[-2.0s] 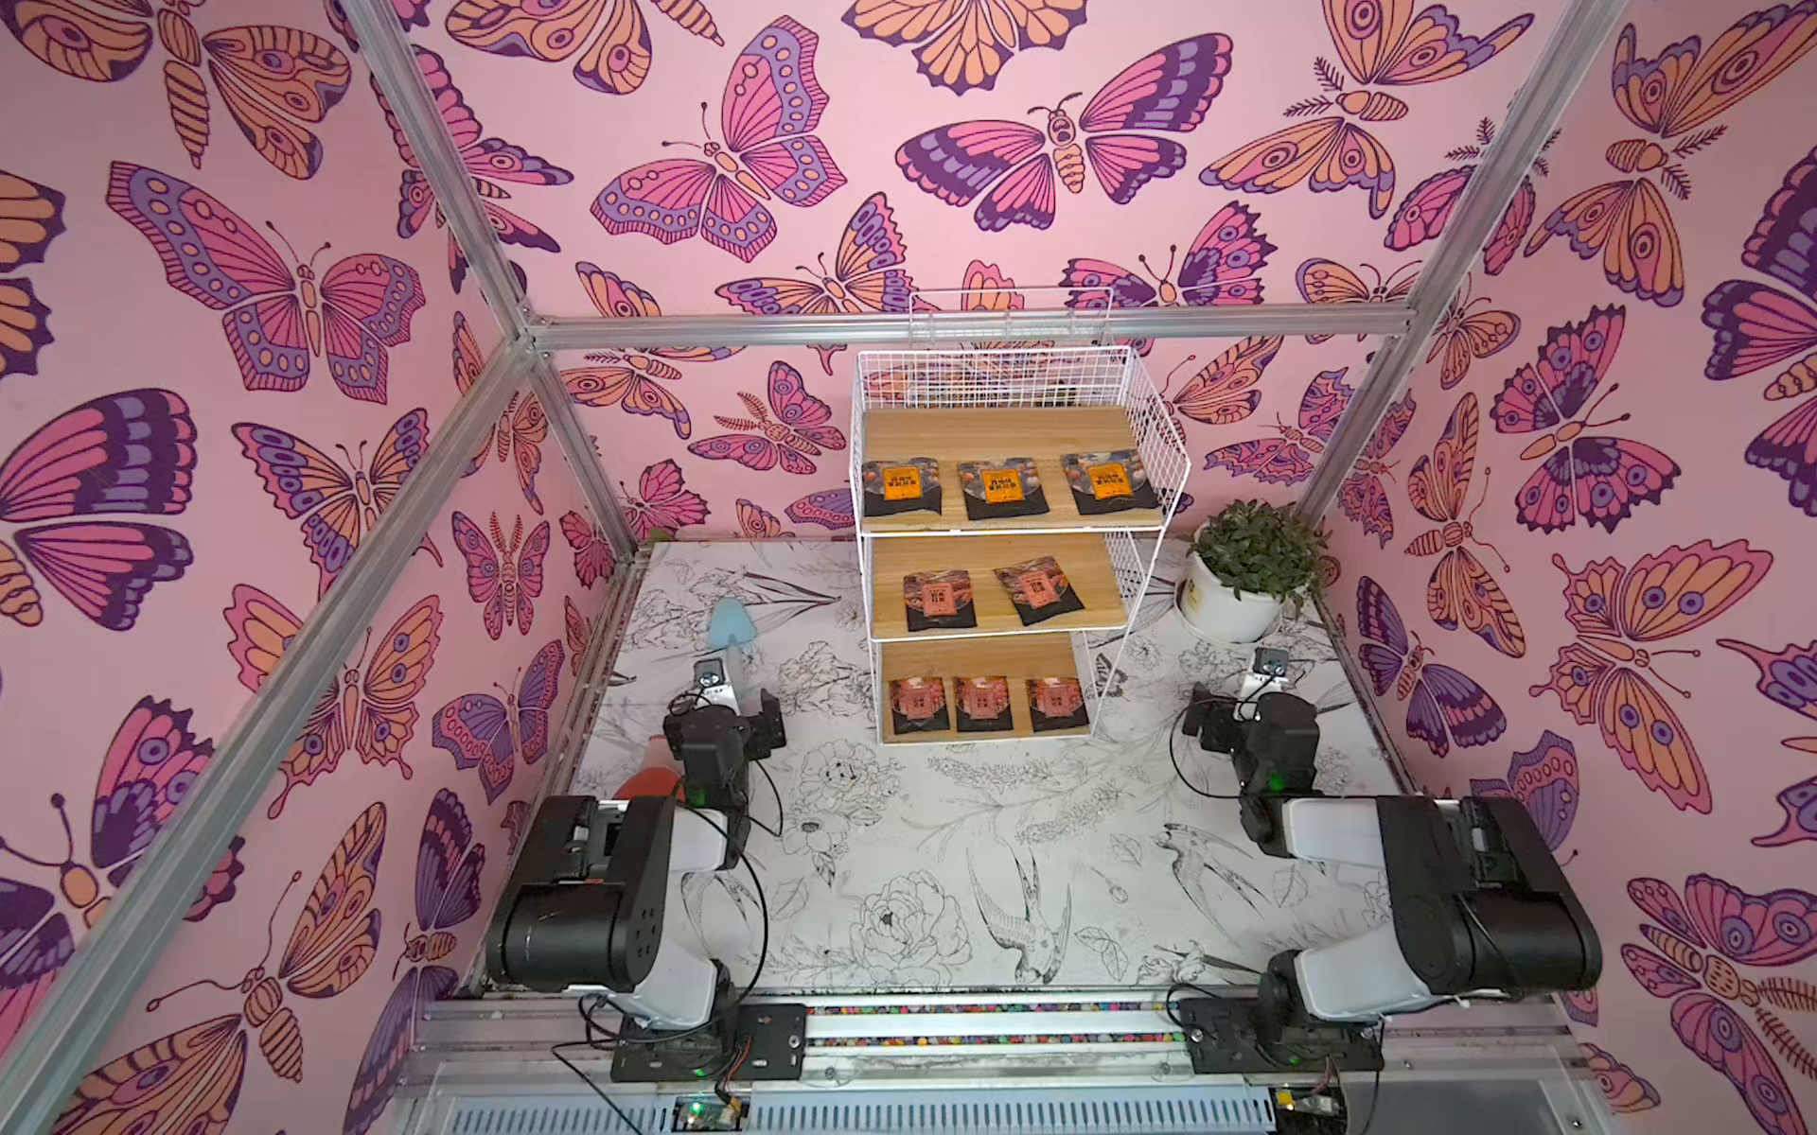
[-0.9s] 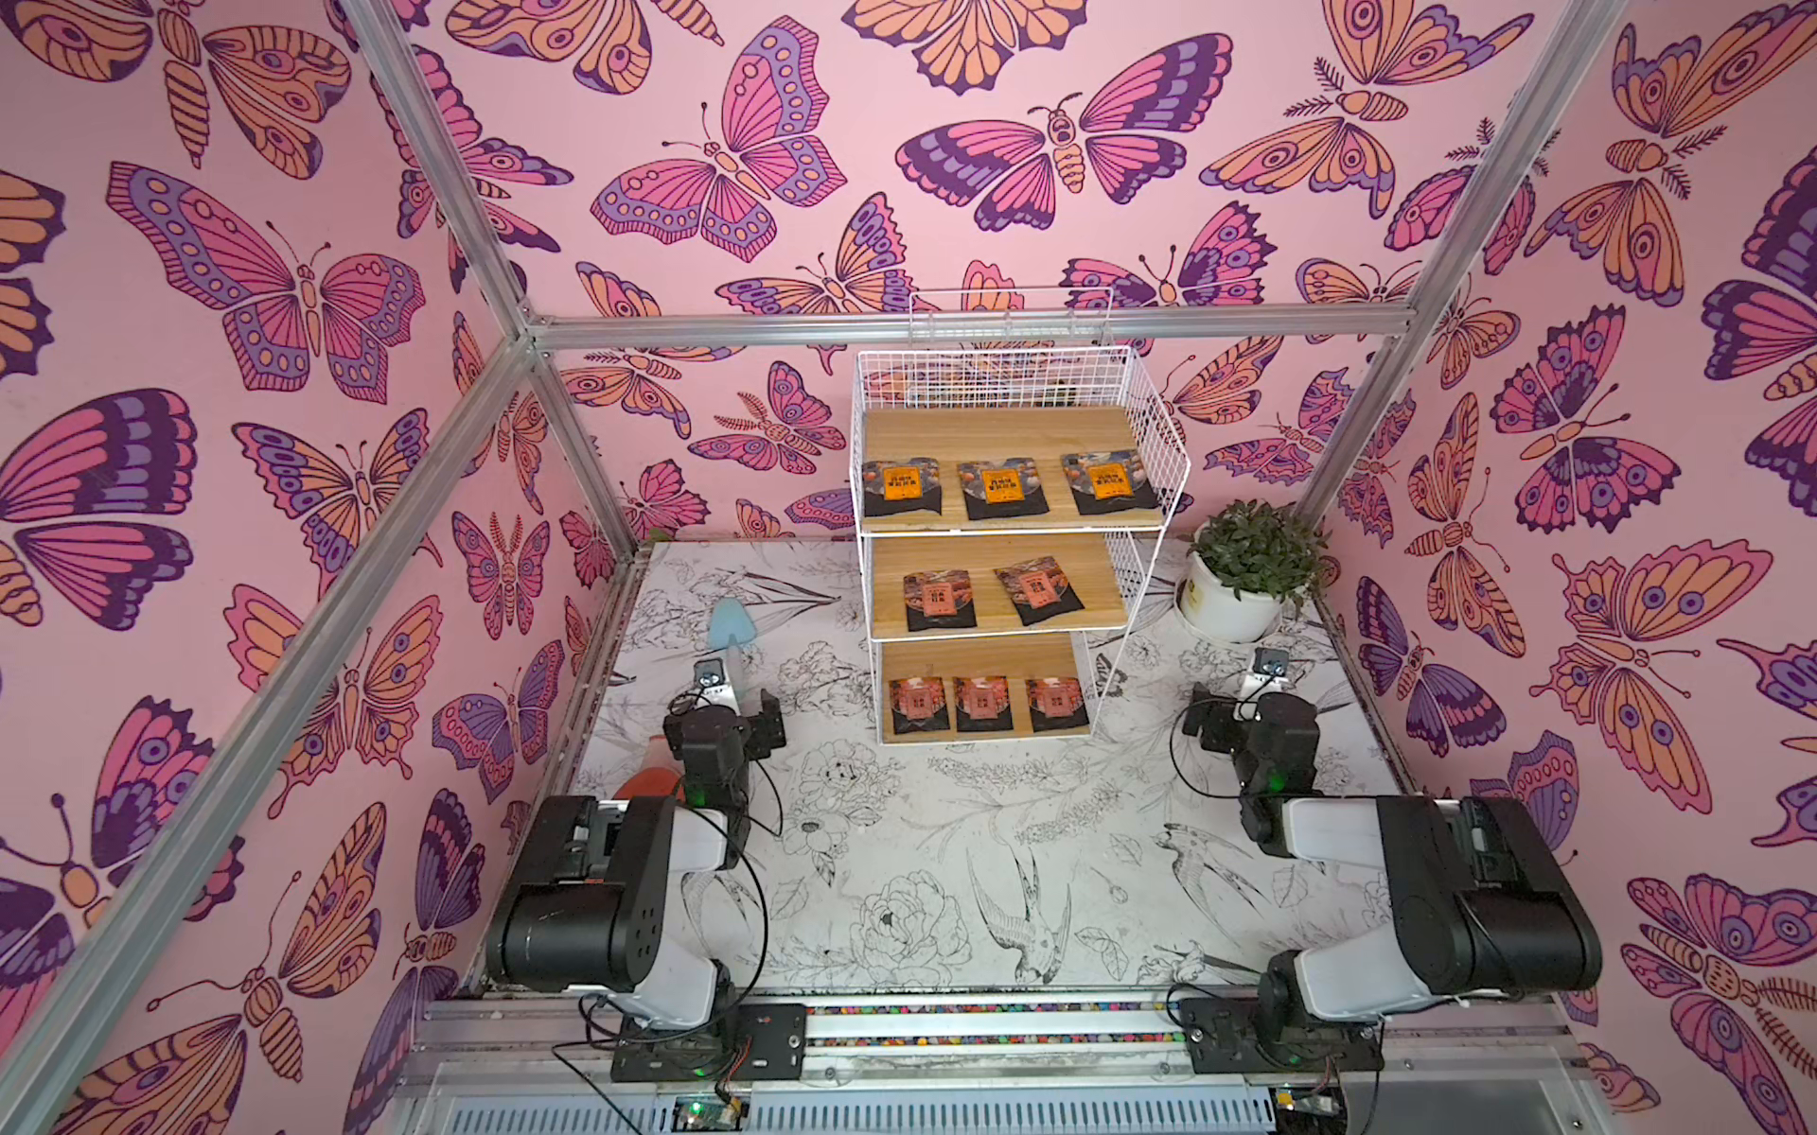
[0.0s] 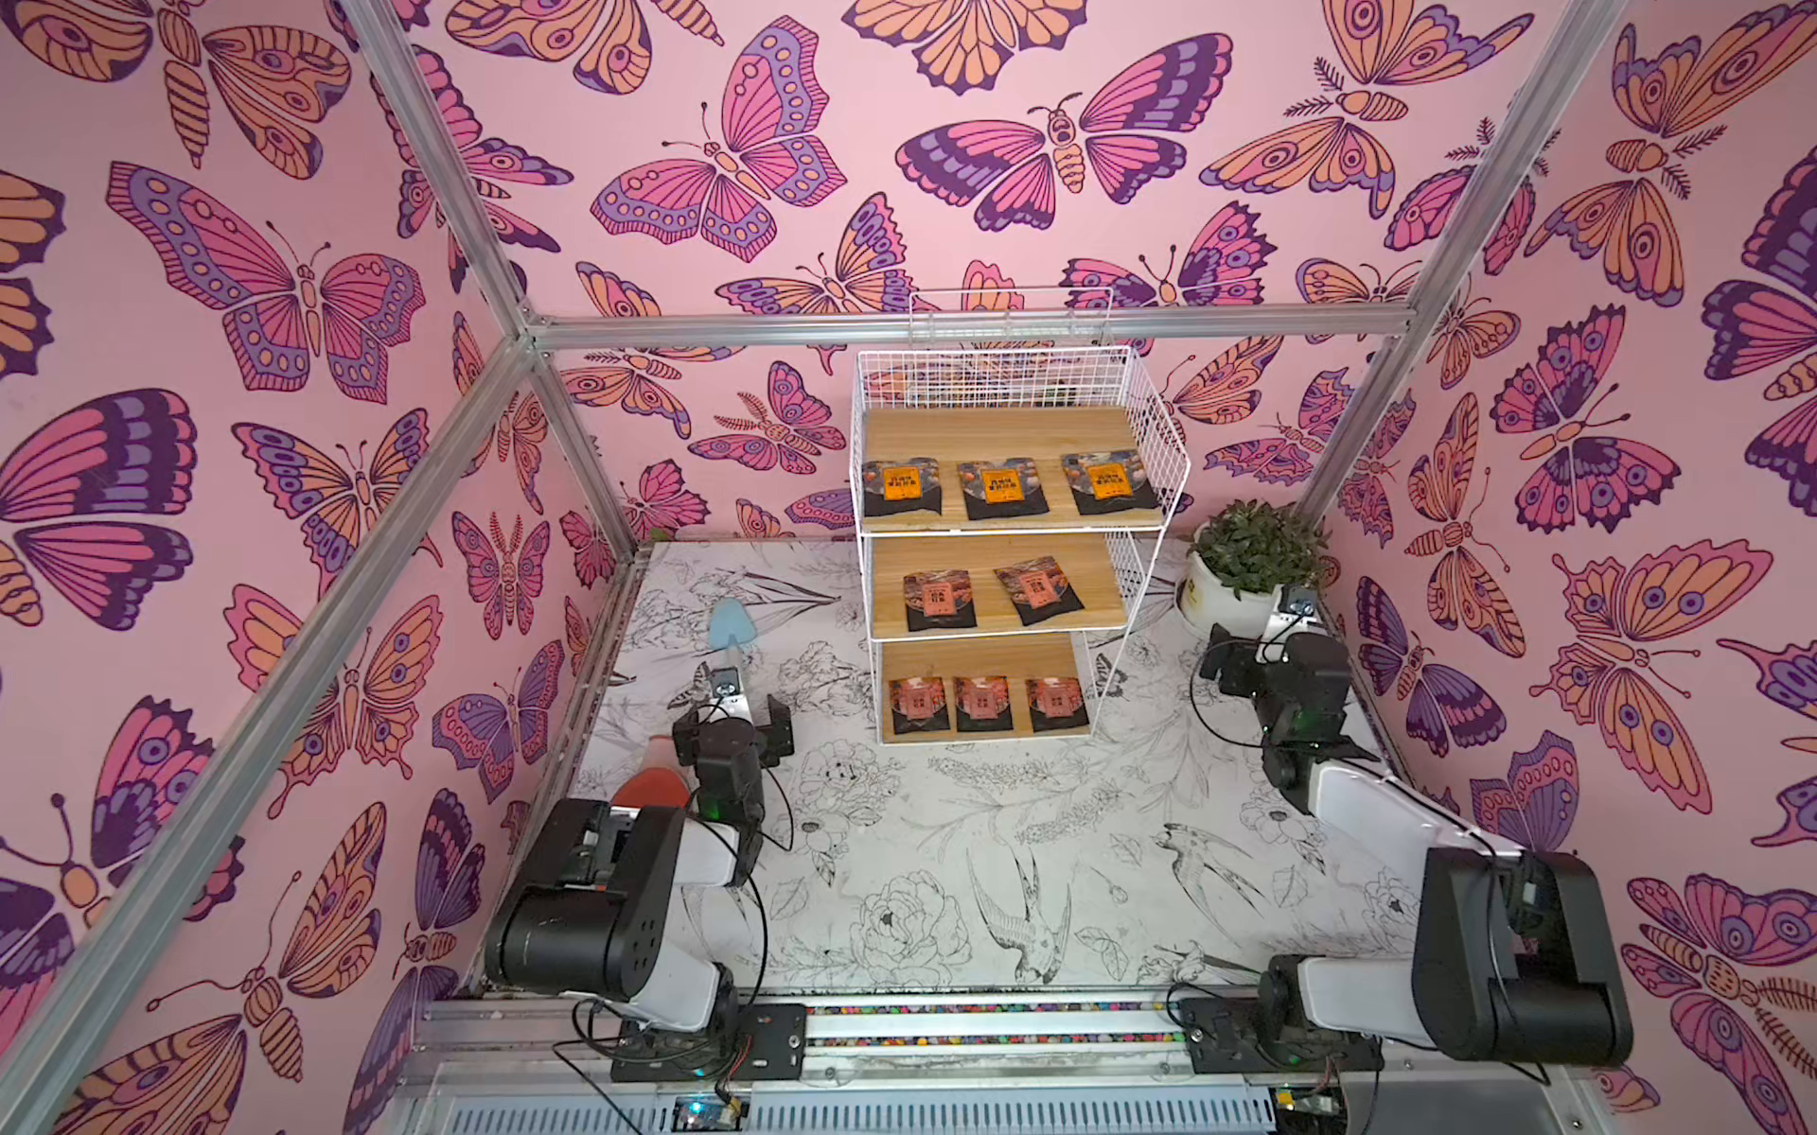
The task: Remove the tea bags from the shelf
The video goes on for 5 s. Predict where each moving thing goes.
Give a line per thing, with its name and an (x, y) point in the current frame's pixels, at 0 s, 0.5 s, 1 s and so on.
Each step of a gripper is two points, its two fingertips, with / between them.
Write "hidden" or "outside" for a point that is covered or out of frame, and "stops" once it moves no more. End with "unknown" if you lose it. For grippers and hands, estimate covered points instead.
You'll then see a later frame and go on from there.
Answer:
robot's left gripper: (699, 709)/(770, 699) (702, 677)/(774, 670) (703, 651)/(779, 644) (724, 677)/(799, 666) (739, 694)/(810, 678) (756, 699)/(825, 684) stops
robot's right gripper: (1214, 630)/(1288, 640) (1232, 583)/(1310, 590) (1339, 456)/(1444, 476) (1156, 613)/(1236, 621) (1024, 582)/(1110, 574) (963, 525)/(1054, 506) (975, 473)/(1065, 461) (952, 490)/(1038, 476) (958, 496)/(1041, 480) (972, 494)/(1017, 485) (982, 491)/(990, 489)

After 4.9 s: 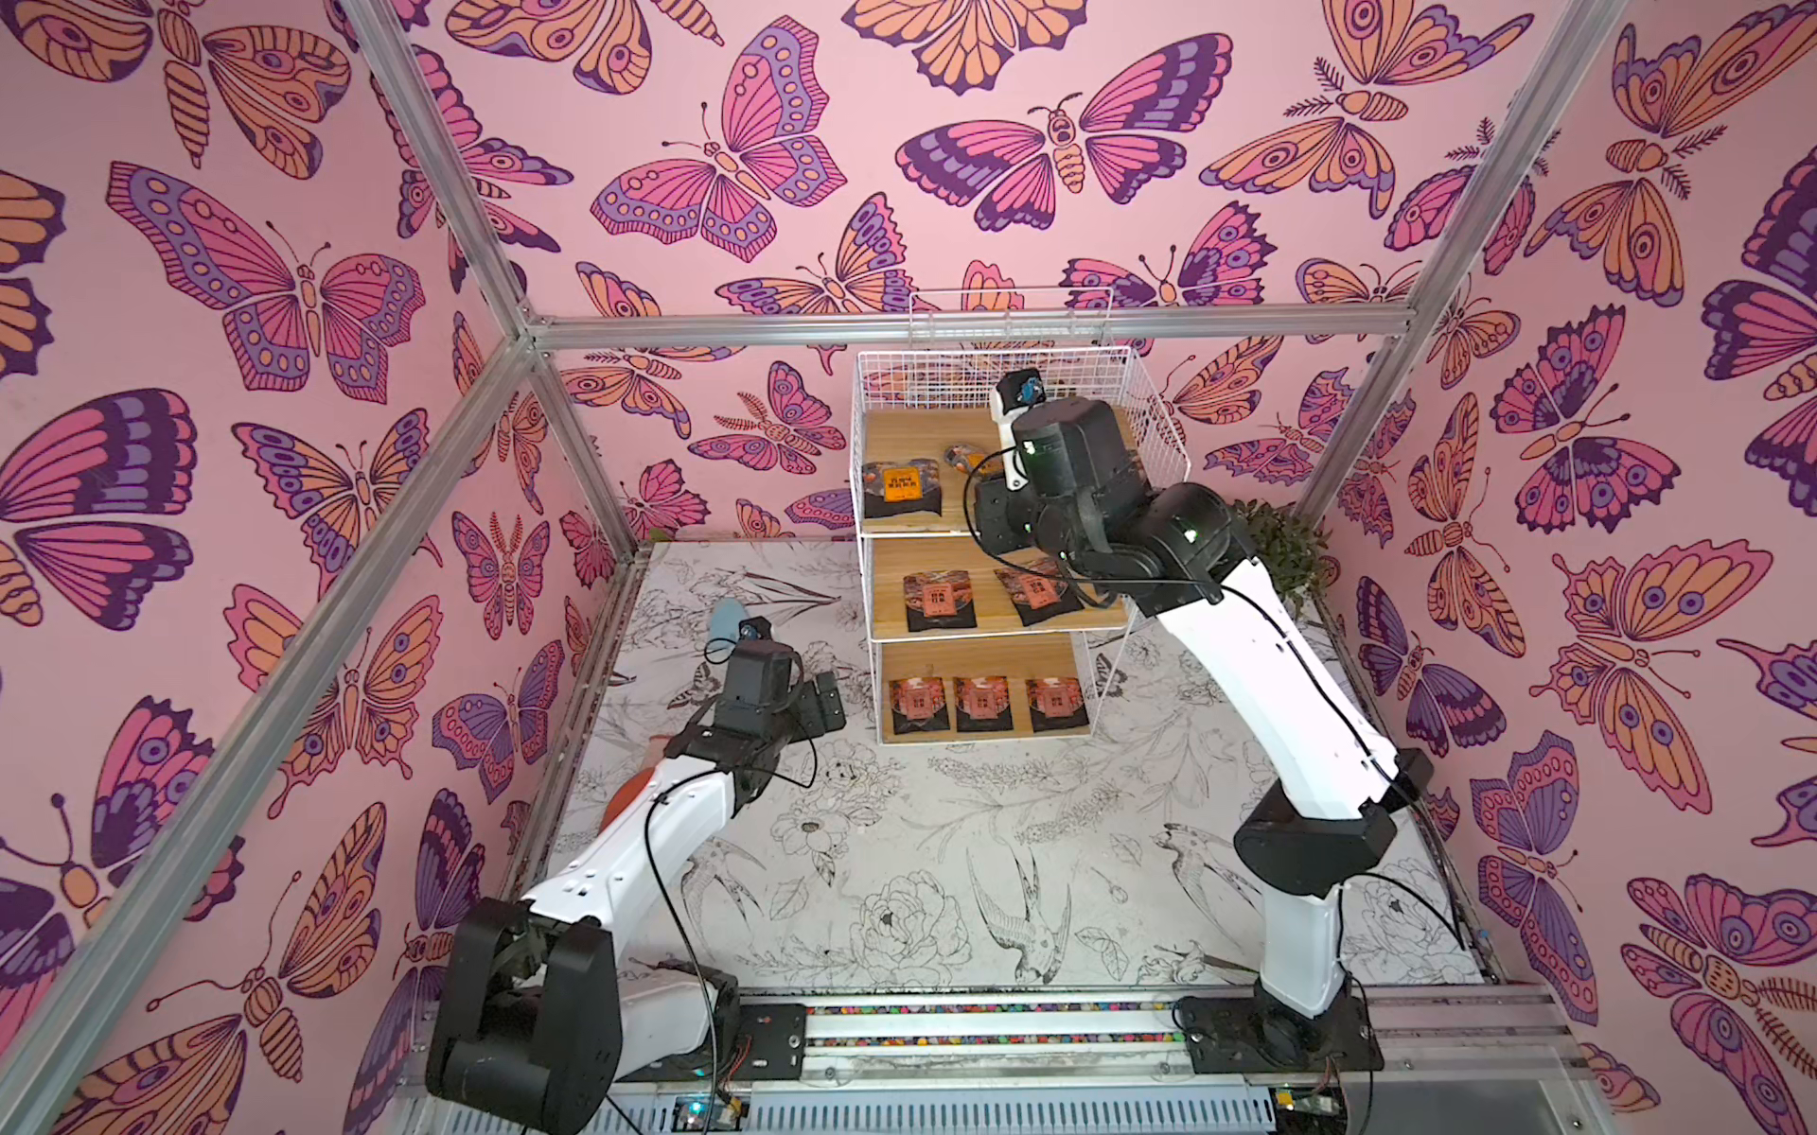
black tea bag with orange label: (988, 474) (985, 468) (1067, 474) (1161, 674) hidden hidden (1181, 698) stops
robot's right gripper: (978, 491)/(1000, 486) (989, 492)/(993, 491) (1066, 509)/(1071, 507) (1152, 746)/(1157, 745) (1231, 780)/(1235, 781) (1192, 727)/(1196, 727) (1175, 705)/(1179, 705) (1162, 712)/(1190, 712) (1150, 708)/(1216, 709) (1171, 693)/(1227, 700) (1167, 711)/(1227, 724)

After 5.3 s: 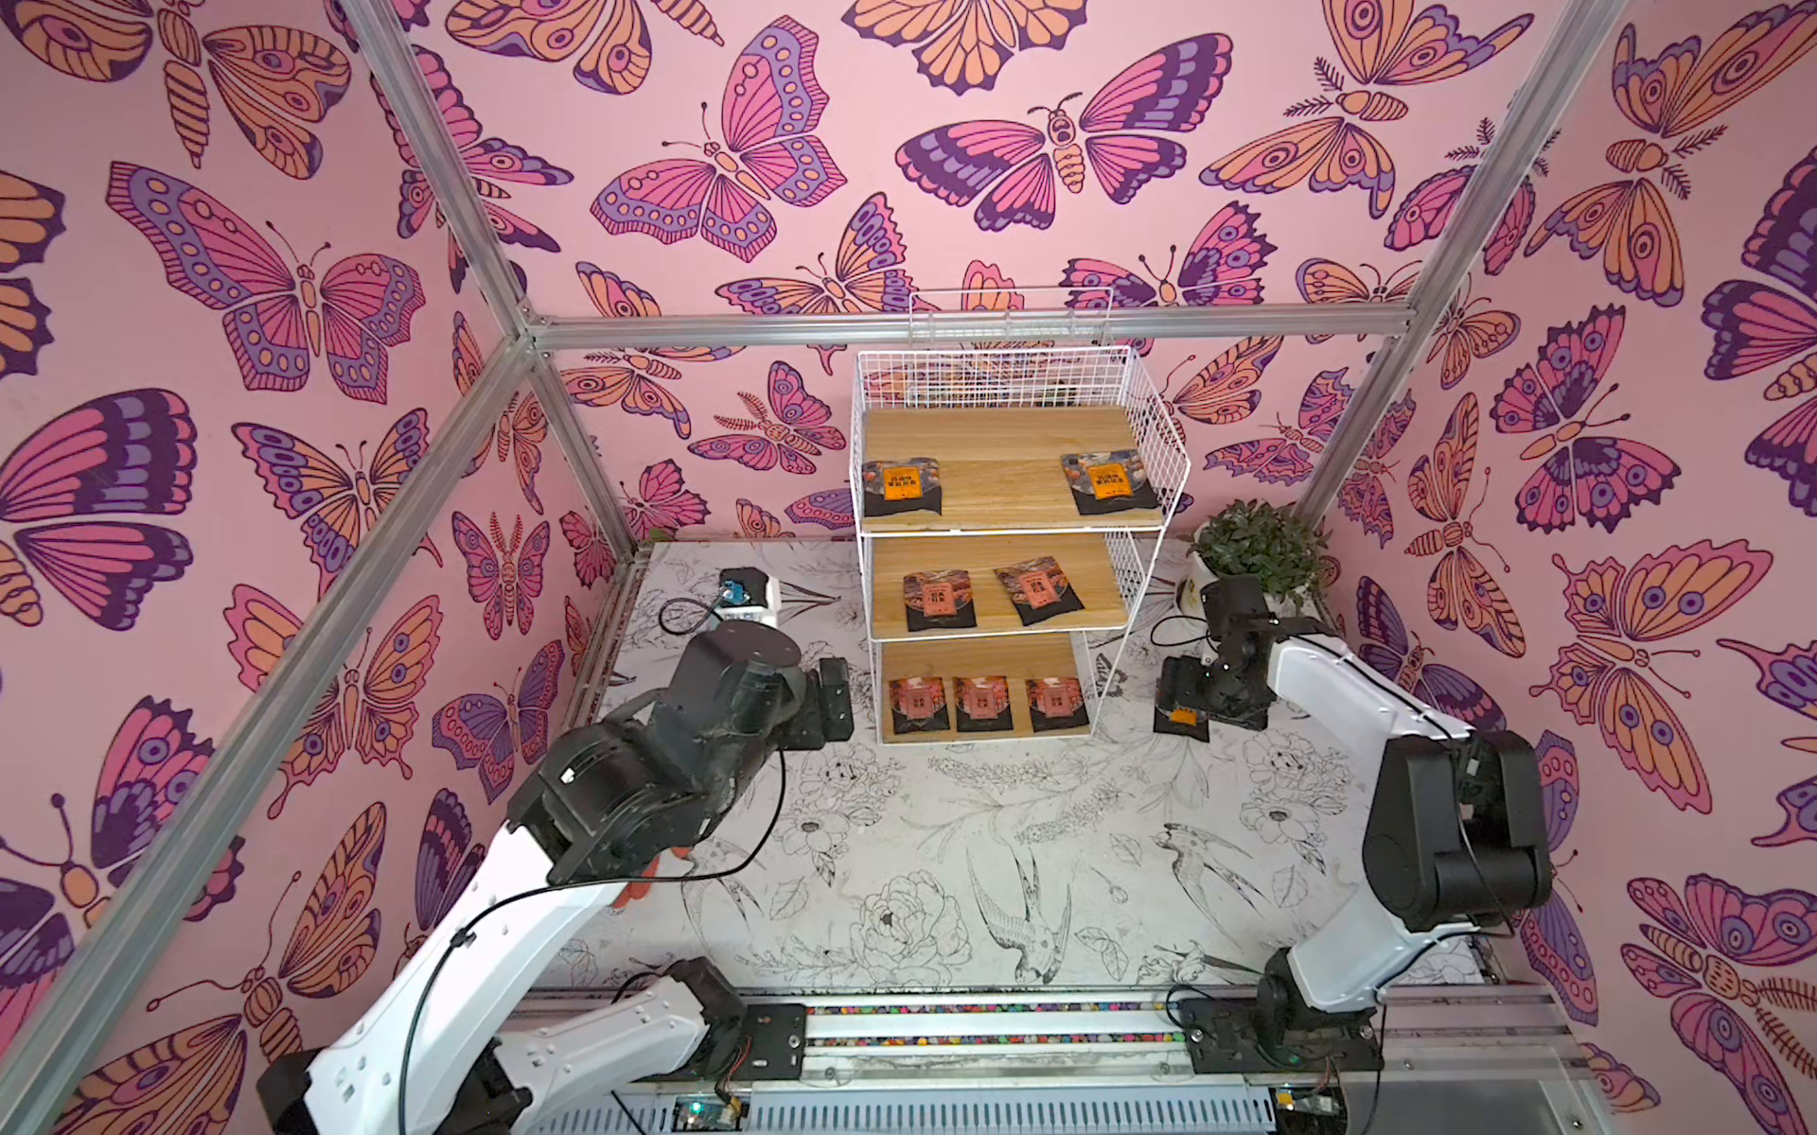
robot's left gripper: (757, 672)/(846, 669) (937, 604)/(1044, 625) (984, 533)/(1088, 548) (1023, 493)/(1122, 499) (1054, 486)/(1146, 492) (1065, 475)/(1155, 482) (1072, 474)/(1163, 488) (1078, 475)/(1168, 493) (1077, 479)/(1162, 503) (1074, 482)/(1128, 496) (1089, 485)/(1095, 486)

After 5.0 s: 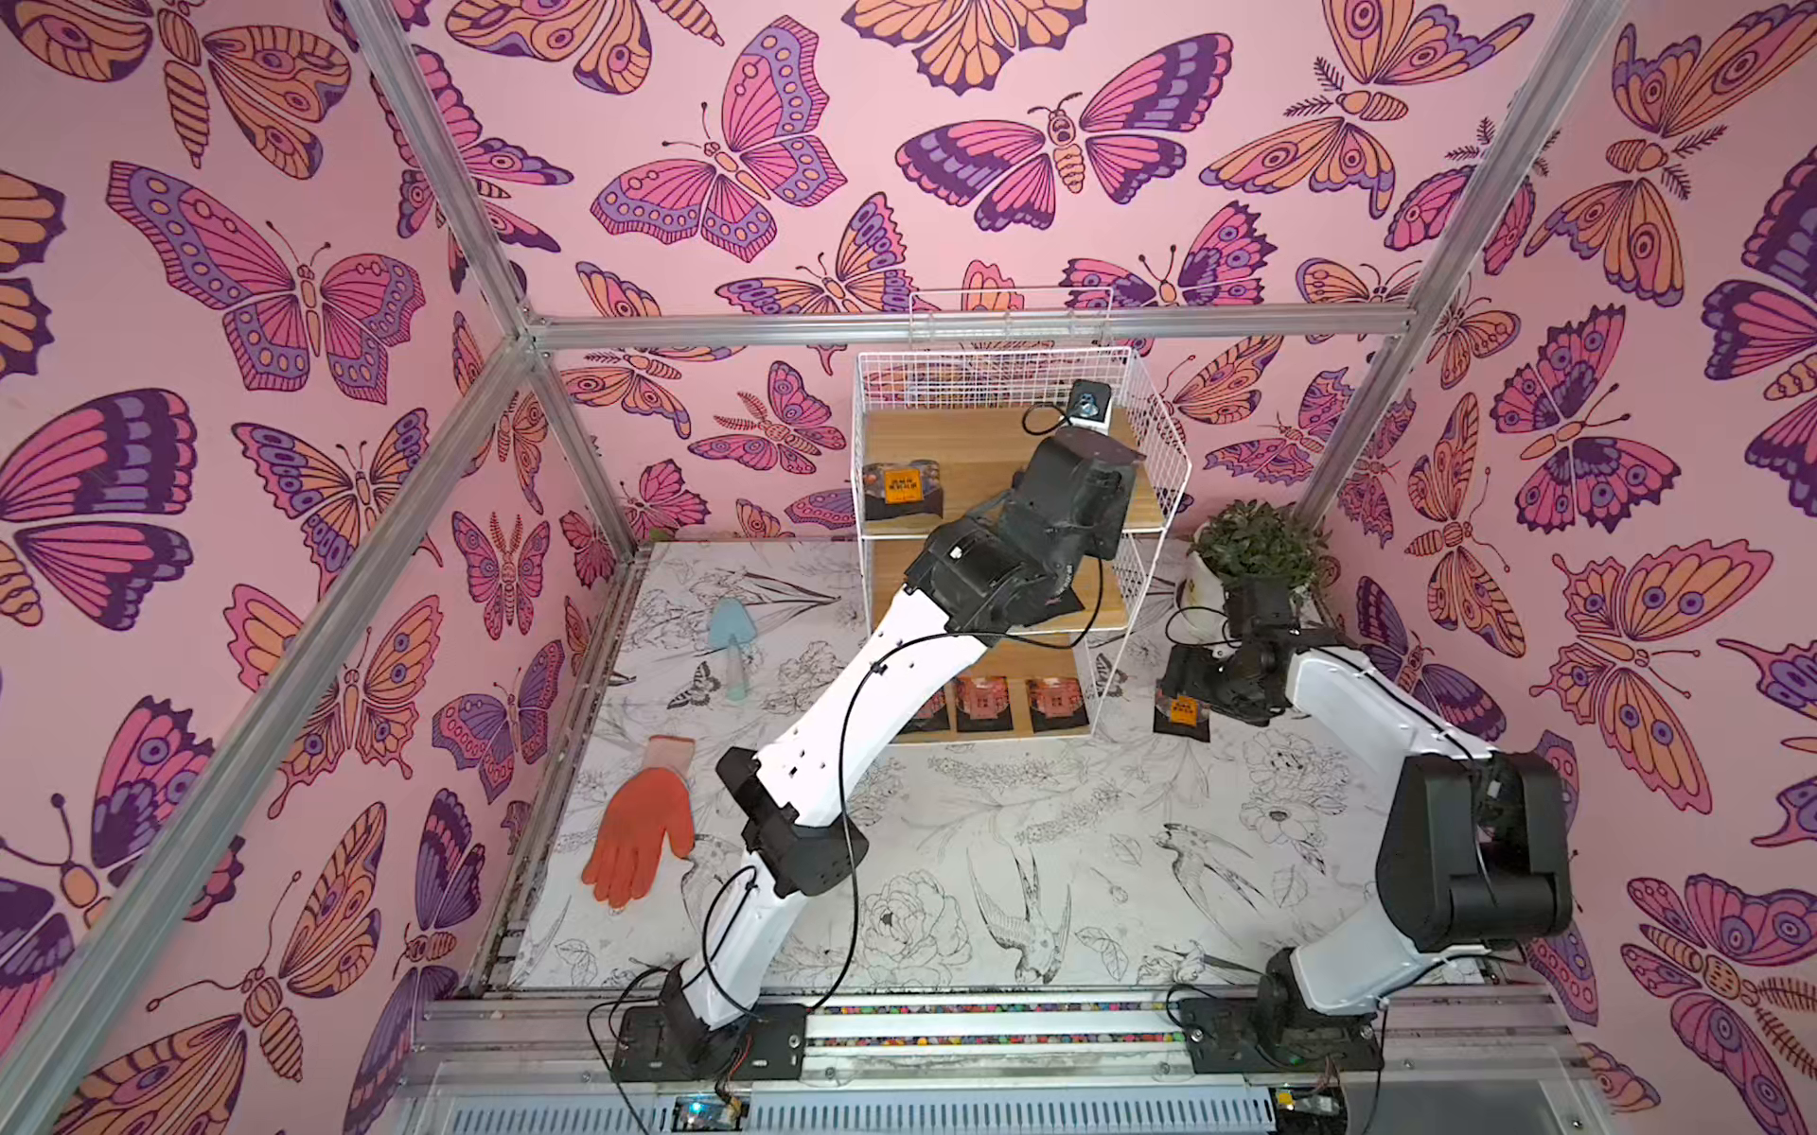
robot's left gripper: (1089, 485)/(1095, 486) (1101, 496)/(1102, 496) (1099, 501)/(1099, 501) (1082, 495)/(1113, 499) (1071, 490)/(1133, 496) (1063, 481)/(1136, 491) (1028, 459)/(1118, 473) (1031, 462)/(1121, 477) (1041, 467)/(1129, 489) (1040, 471)/(1100, 488) (1047, 475)/(1061, 478)

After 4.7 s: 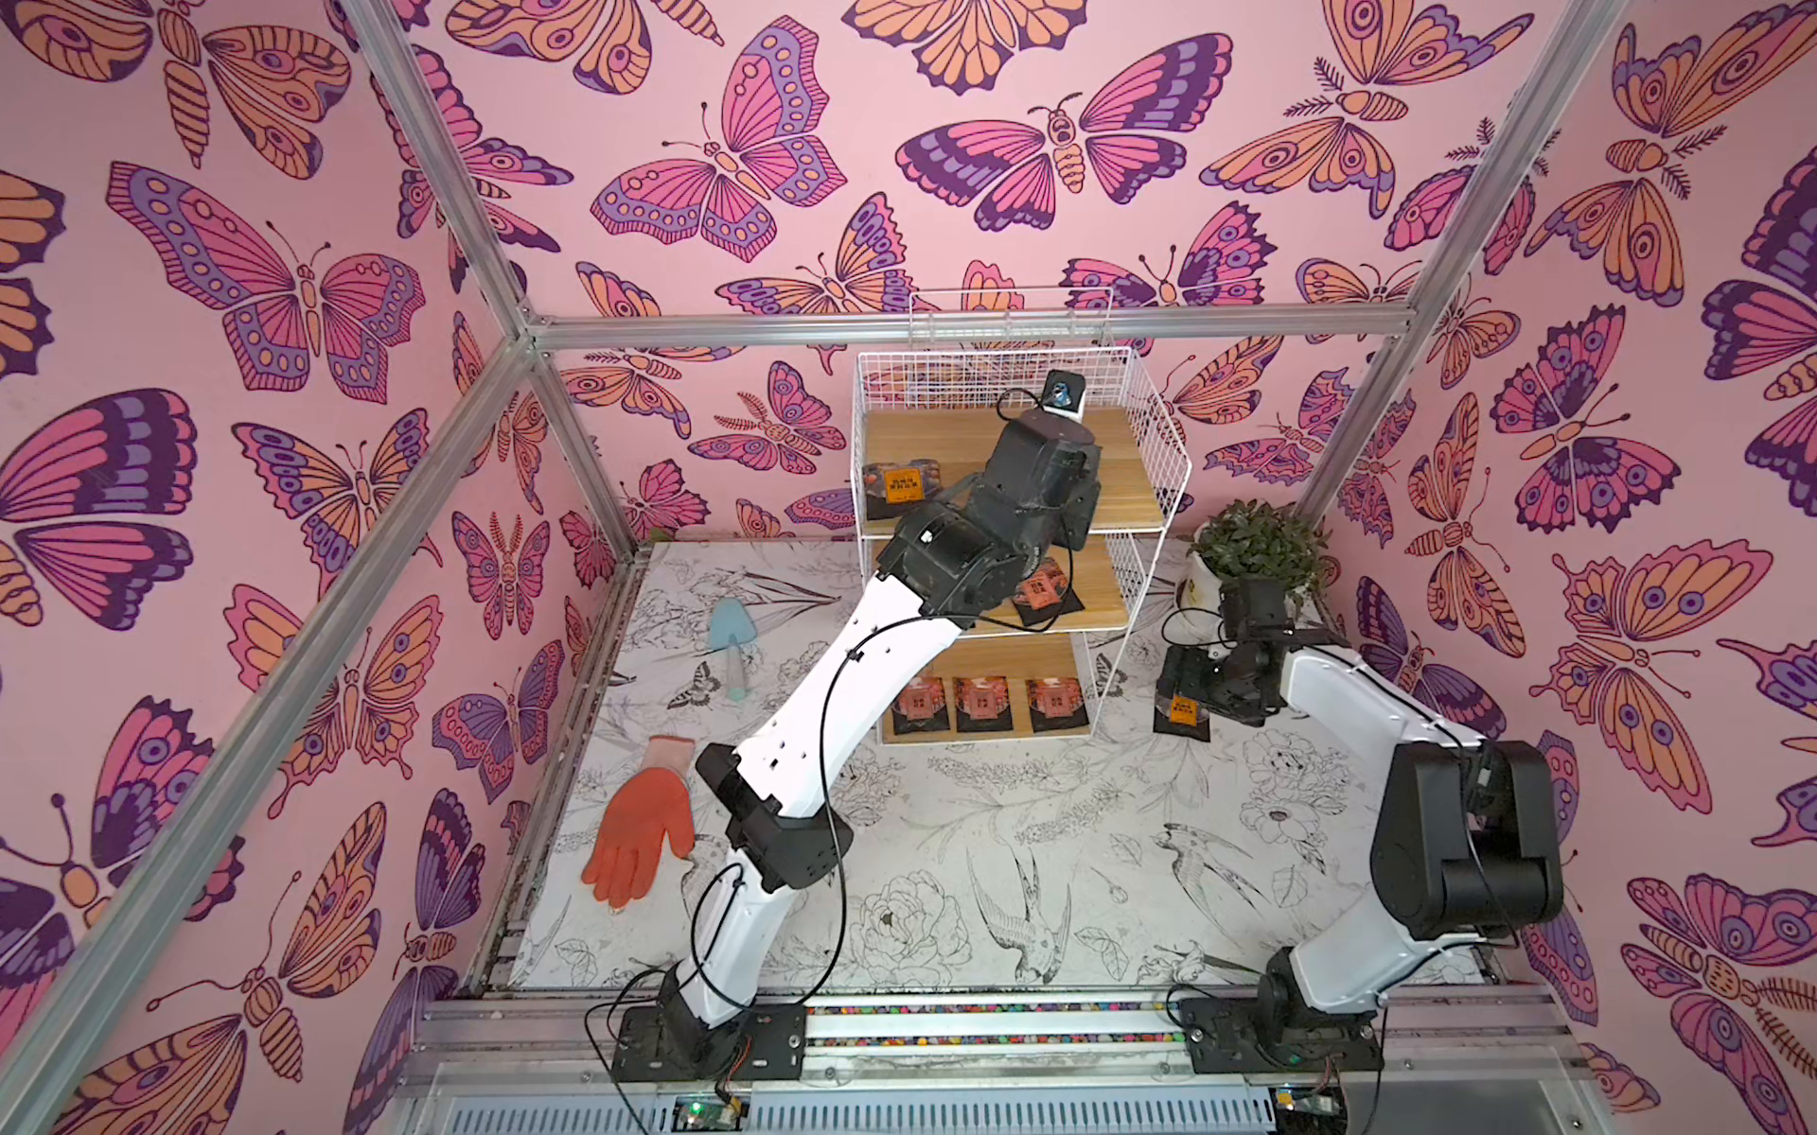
black tea bag with orange label: hidden hidden hidden (1056, 465) (1053, 462) (1048, 465) (1042, 477) (1037, 489) (1033, 497) hidden hidden
robot's left gripper: (1046, 474)/(1083, 484) (1051, 475)/(1052, 476) (1065, 485)/(1066, 485) (1066, 491)/(1067, 491) (1061, 490)/(1062, 490) (1062, 468)/(1063, 468) (1058, 452)/(1058, 452) (1057, 460)/(1058, 460) (961, 549)/(962, 549) (786, 639)/(787, 639) (751, 686)/(752, 686)

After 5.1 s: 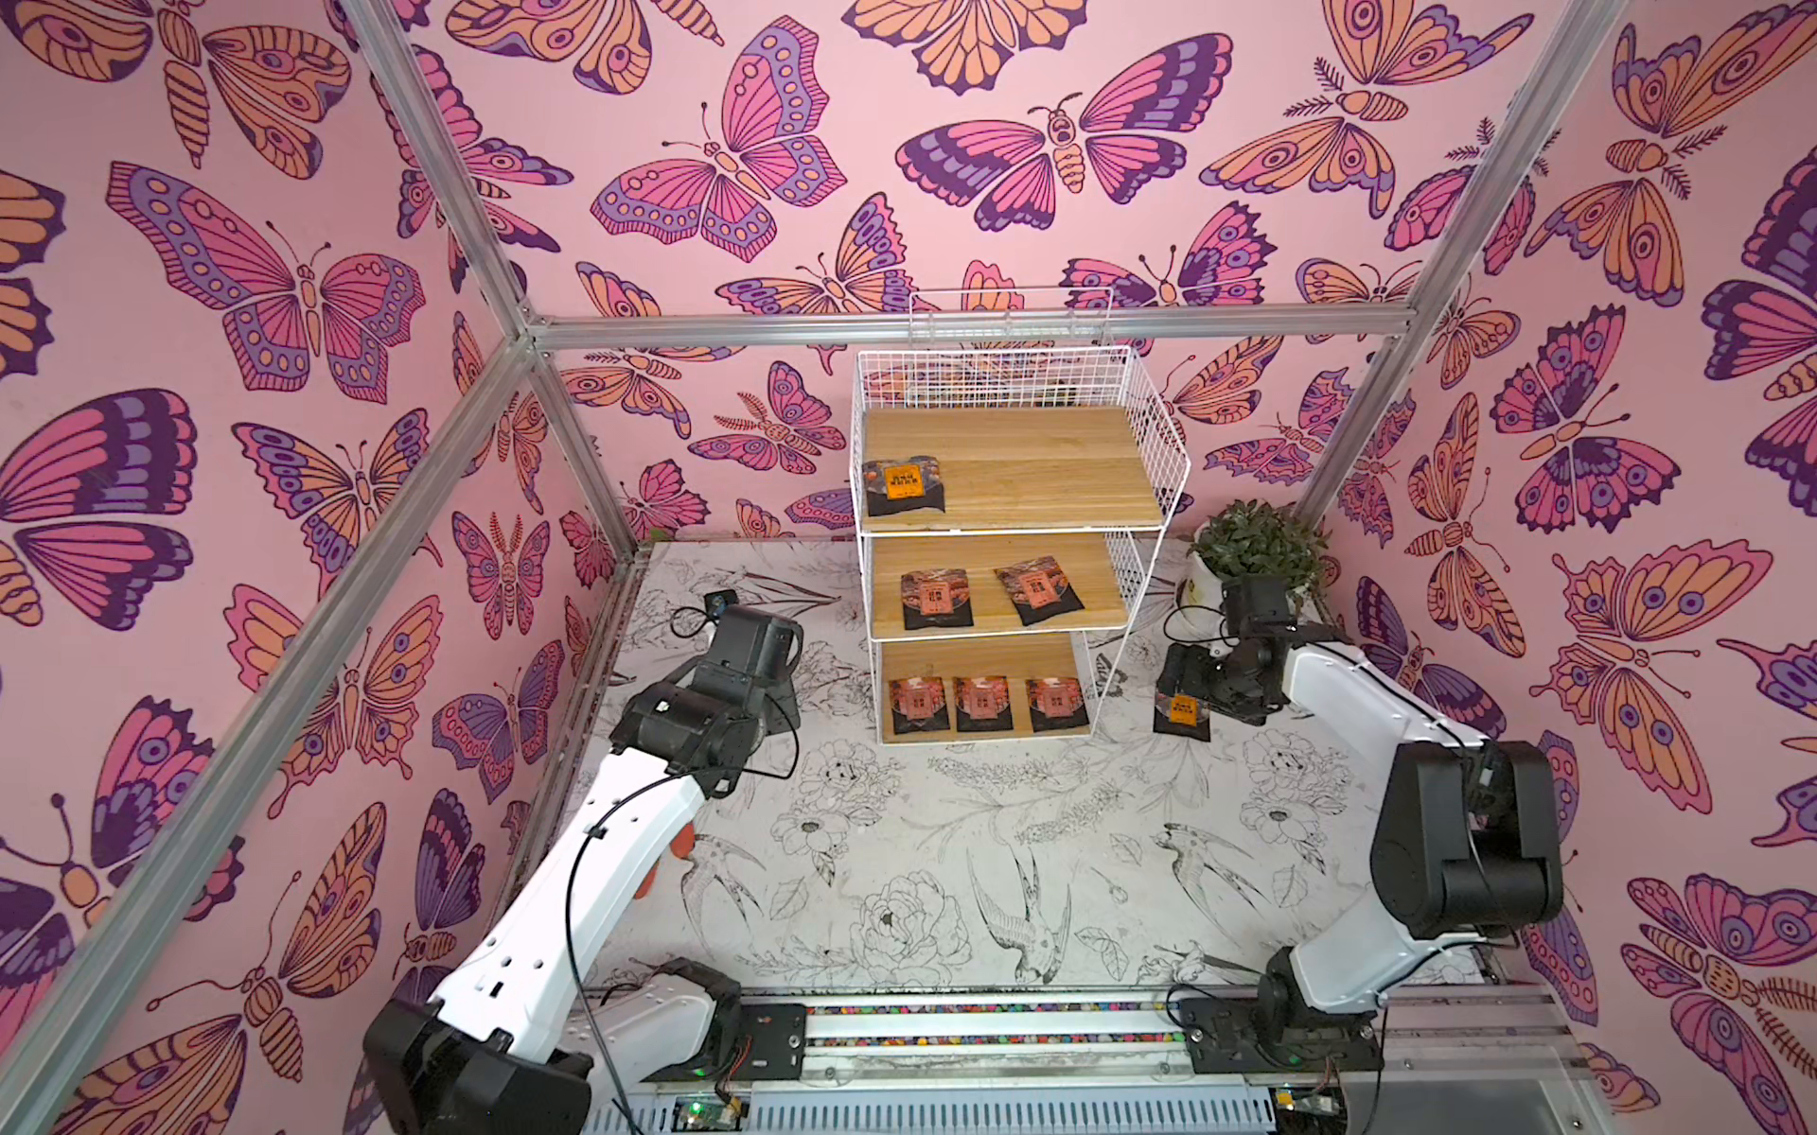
robot's left gripper: (752, 694)/(753, 694) (746, 728)/(747, 728) (771, 745)/(771, 745) (788, 741)/(791, 741) (781, 736)/(809, 731) (780, 707)/(814, 697) stops
robot's right gripper: (1159, 684)/(1218, 704) (1158, 684)/(1216, 704) (1158, 680)/(1217, 700) (1159, 677)/(1218, 697) (1162, 673)/(1222, 693) (1176, 659)/(1238, 678) (1158, 682)/(1229, 691) (1135, 699)/(1210, 692) (961, 622)/(1040, 586) (893, 532)/(978, 492) (910, 514)/(989, 482)

